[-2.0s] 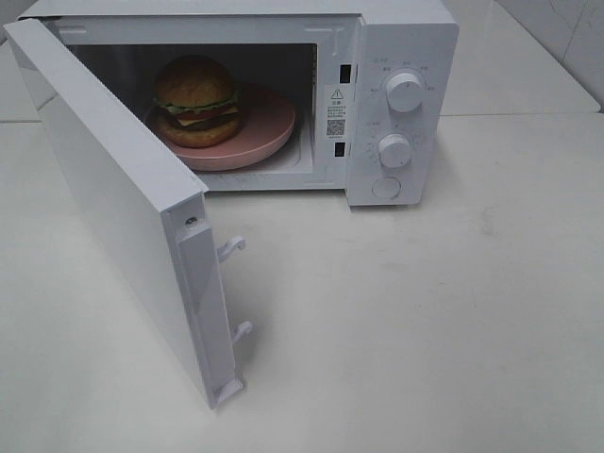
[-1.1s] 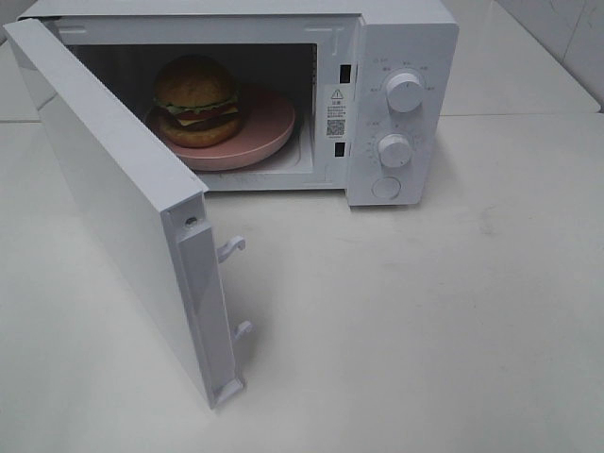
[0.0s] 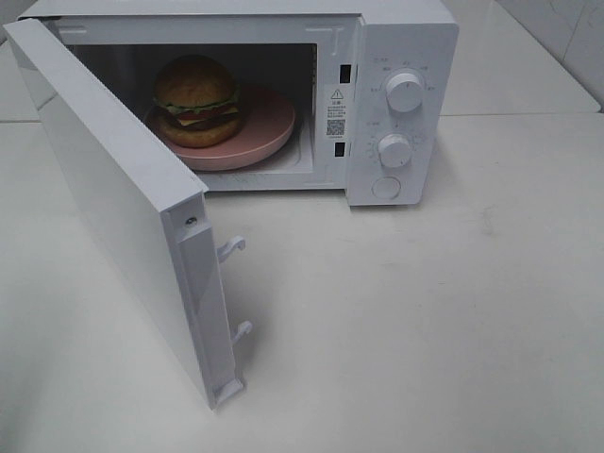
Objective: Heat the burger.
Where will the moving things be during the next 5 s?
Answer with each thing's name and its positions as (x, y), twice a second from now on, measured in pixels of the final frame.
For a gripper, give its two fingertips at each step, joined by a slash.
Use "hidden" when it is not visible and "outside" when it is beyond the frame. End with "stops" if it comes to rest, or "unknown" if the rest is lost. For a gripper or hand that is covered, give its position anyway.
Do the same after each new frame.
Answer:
white microwave door: (125, 203) (125, 203) (125, 203) (125, 203) (125, 203) (157, 183) (192, 144) (193, 130) (193, 120) (195, 115) (195, 114)
left gripper: outside outside outside outside (32, 146)/(43, 197) (100, 133)/(118, 178) (170, 115)/(207, 150) (211, 90)/(260, 119) (259, 81)/(315, 106) (294, 81)/(351, 106) (282, 111)/(327, 140)

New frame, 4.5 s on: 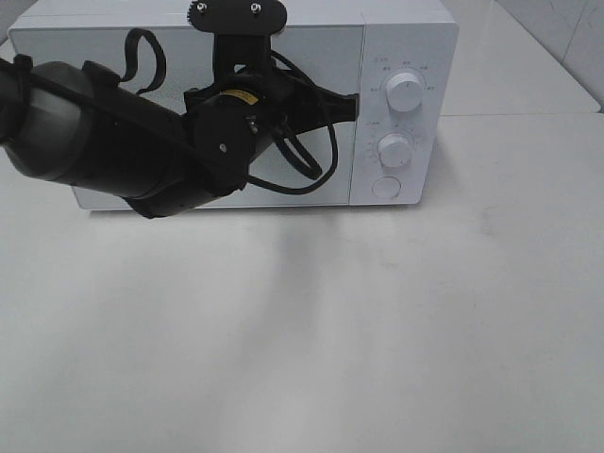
left gripper: (296, 81)/(354, 106) (280, 114)/(325, 143) (265, 146)/(296, 180) (208, 173)/(232, 213) (0, 190)/(9, 203) outside outside outside outside outside outside

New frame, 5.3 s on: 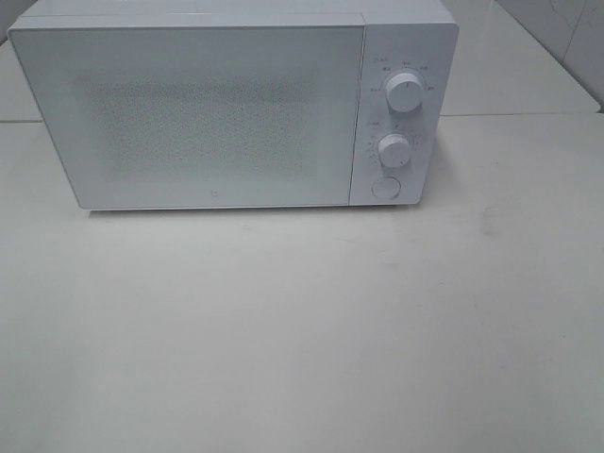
right gripper: outside outside outside outside outside (510, 152)/(558, 150) (457, 165)/(518, 168) (416, 163)/(473, 166) (383, 154)/(438, 157) (363, 149)/(419, 152) (359, 146)/(415, 149)

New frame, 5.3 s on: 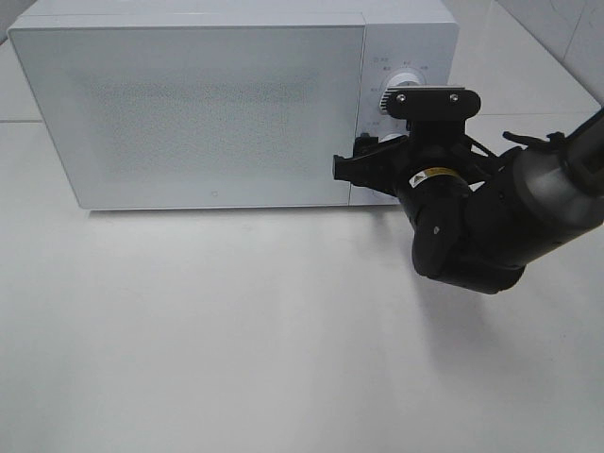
right gripper: (361, 144)/(415, 148) (361, 150)/(410, 151) (368, 146)/(409, 154) (375, 142)/(408, 158) (381, 138)/(406, 161) (387, 136)/(399, 165) (392, 135)/(393, 168) (399, 137)/(388, 169) (404, 138)/(385, 170) (403, 138)/(385, 170) (401, 131)/(385, 174)

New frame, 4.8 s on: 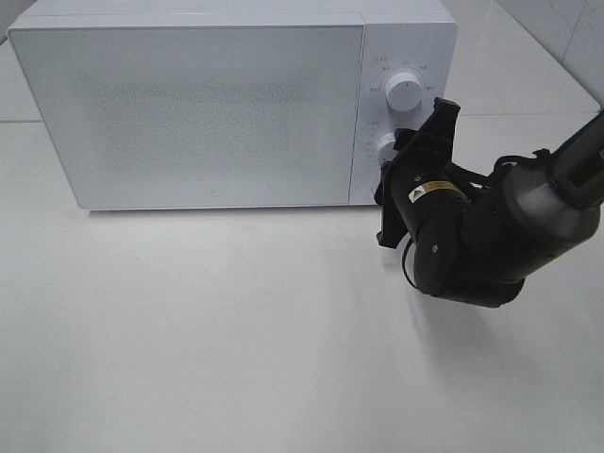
right gripper: (403, 138)/(385, 170) (398, 120)/(384, 181) (379, 158)/(374, 210) (358, 203)/(360, 242) (337, 247)/(347, 274) (412, 270)/(425, 291) outside outside outside outside outside

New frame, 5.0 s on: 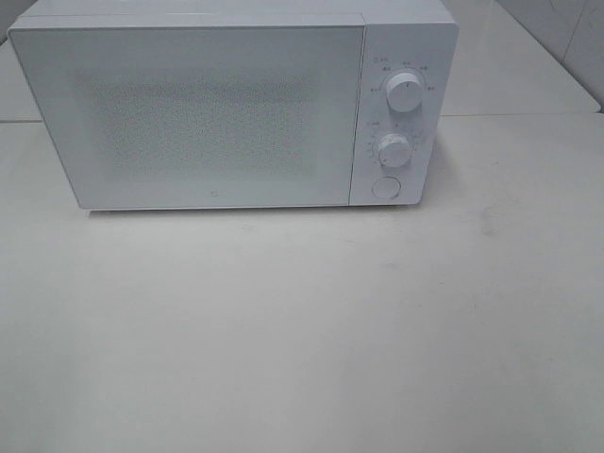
right gripper: outside outside outside (569, 109)/(602, 123) (542, 123)/(586, 133) (508, 140)/(567, 146) (475, 158)/(547, 159) (416, 165)/(480, 170) (391, 164)/(435, 179) (416, 150)/(424, 185) (441, 137)/(414, 190)

